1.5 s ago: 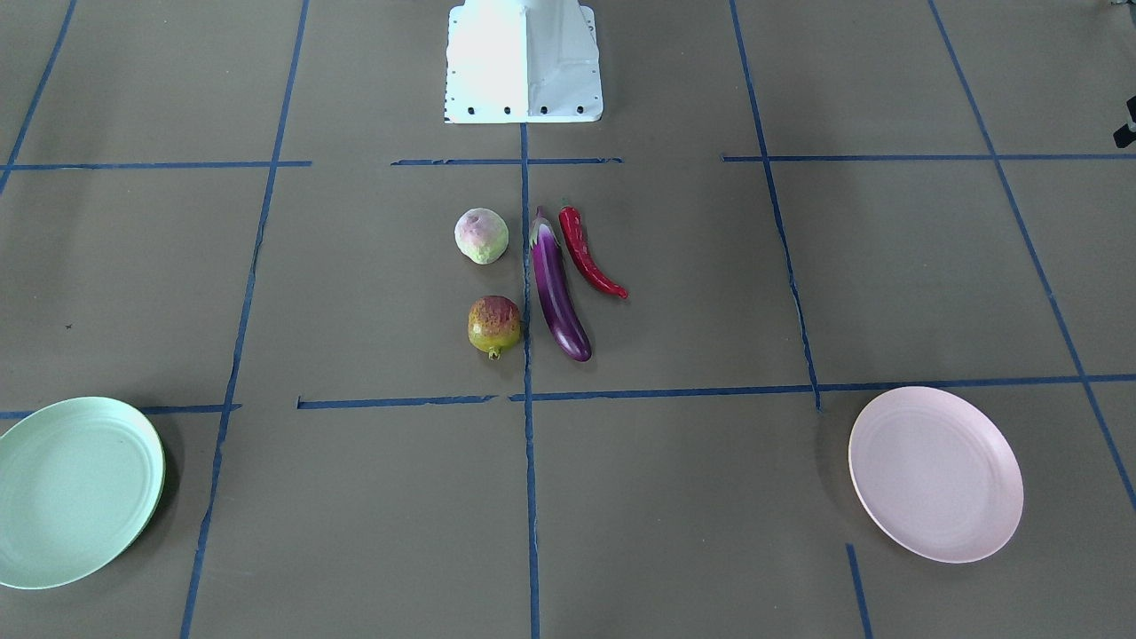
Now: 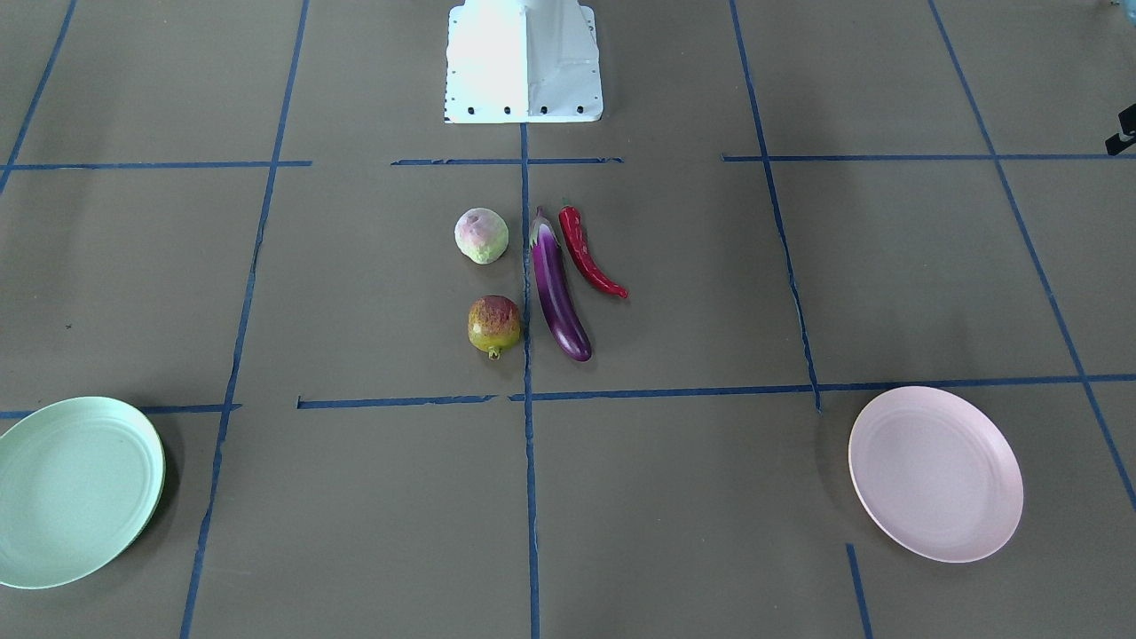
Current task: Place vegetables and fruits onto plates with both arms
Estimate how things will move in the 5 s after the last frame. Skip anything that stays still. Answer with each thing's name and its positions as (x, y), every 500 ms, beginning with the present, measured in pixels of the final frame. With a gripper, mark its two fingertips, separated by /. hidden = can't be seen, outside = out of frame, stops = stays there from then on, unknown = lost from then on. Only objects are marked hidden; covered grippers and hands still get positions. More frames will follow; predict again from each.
pale pink-green peach: (481, 236) (481, 236) (481, 236) (481, 236) (481, 236) (481, 236) (481, 236) (478, 237) (475, 238) (472, 240) (335, 316)
robot's right gripper: outside outside outside outside (66, 236)/(3, 259) (307, 250)/(245, 265) (459, 239)/(397, 242) (500, 236)/(440, 234) (506, 241)/(447, 237) (500, 245)/(449, 241) (438, 282)/(384, 279)

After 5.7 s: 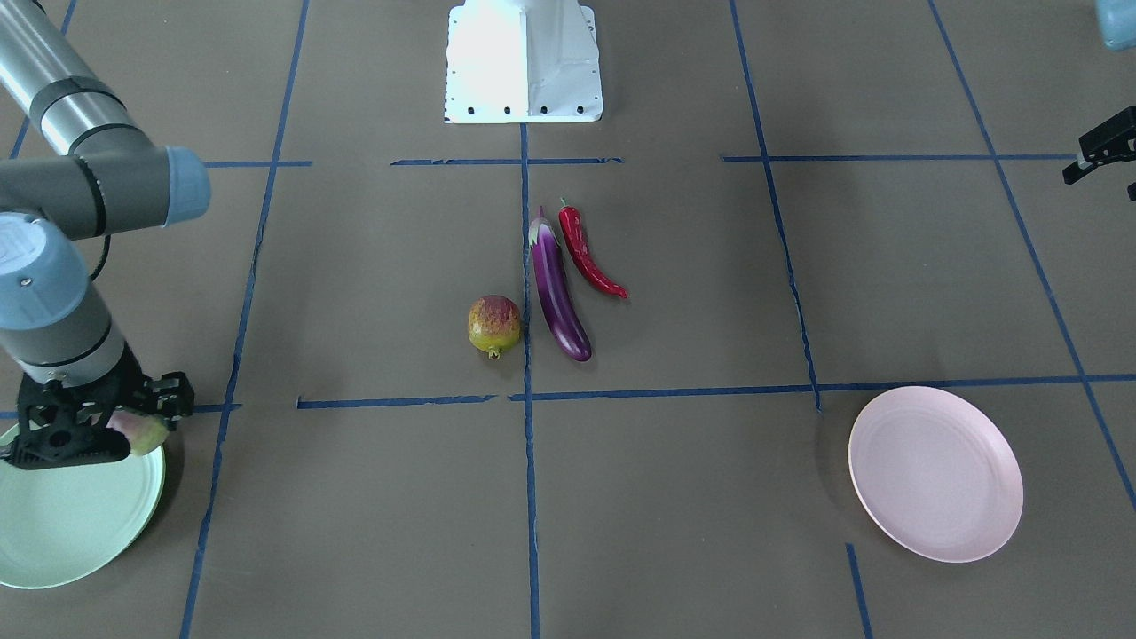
pale pink-green peach: (135, 428) (53, 486) (44, 498) (44, 505) stops
red-yellow pomegranate: (495, 325) (495, 325) (495, 325) (495, 325) (495, 325) (495, 325) (495, 325) (495, 325) (488, 327) (464, 334) (440, 341)
purple eggplant: (556, 289) (556, 289) (556, 289) (556, 289) (562, 299) (578, 323) (674, 370) (796, 425) (889, 467) (908, 476) (926, 485)
robot's left gripper: (1125, 196)/(1065, 180) (952, 241)/(896, 227) (745, 267)/(687, 266) (597, 281)/(539, 285) (566, 281)/(523, 283) (567, 300)/(544, 302) (698, 380)/(673, 387) (844, 433)/(821, 442) (874, 446)/(851, 455) (922, 468)/(897, 474) (961, 459)/(924, 468)
robot's right gripper: (179, 421)/(106, 427) (91, 486)/(15, 493) (88, 481)/outside (110, 453)/(26, 467) (175, 421)/(96, 434) (309, 369)/(239, 379) (465, 315)/(400, 318) (528, 298)/(466, 293) (526, 327)/(464, 320) (515, 334)/(465, 330) (487, 339)/(435, 336)

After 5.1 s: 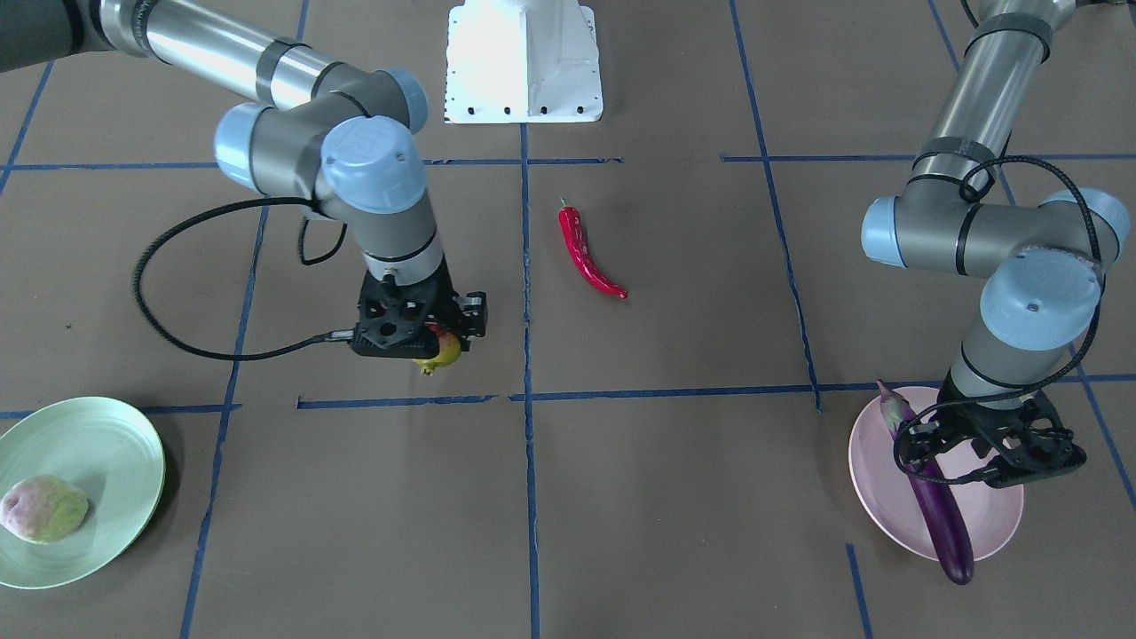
red-yellow pomegranate: (435, 343) (254, 401) (84, 456) (72, 450) (65, 447) (89, 460) stops
red chili pepper: (586, 256) (586, 256) (586, 256) (586, 256) (586, 256) (587, 257) (620, 285) (747, 352) (946, 460) (948, 467) (951, 474)
robot's left gripper: (970, 455)/(917, 467) (905, 427)/(840, 443) (777, 372)/(720, 389) (657, 292)/(604, 311) (608, 252)/(560, 270) (586, 249)/(562, 259) (592, 265)/(581, 270) (744, 346)/(732, 352) (925, 436)/(910, 440) (1006, 454)/(987, 456) (1018, 420)/(949, 426)
robot's right gripper: (464, 347)/(411, 345) (275, 410)/(214, 417) (124, 450)/(54, 462) (82, 452)/(8, 465) (83, 453)/outside (82, 454)/outside (83, 451)/outside (135, 407)/(53, 421) (187, 329)/(113, 339) (209, 305)/(137, 317) (203, 301)/(130, 312)

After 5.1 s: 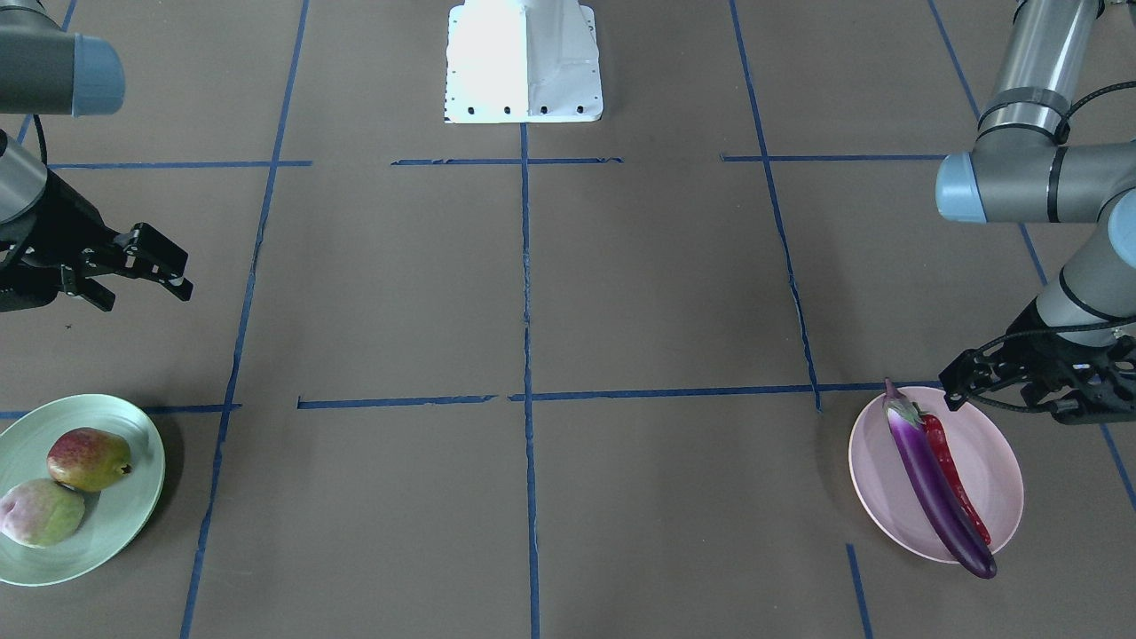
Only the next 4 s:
robot's left gripper: (1021, 404)/(950, 409) (1081, 330)/(1009, 324) outside/(1120, 239) outside/(1127, 191) outside/(1119, 168) outside/(1111, 165) outside/(1105, 163) outside/(1087, 163) outside/(1086, 152)
robot's right gripper: (189, 297)/(117, 307) (27, 287)/outside outside outside outside outside stops

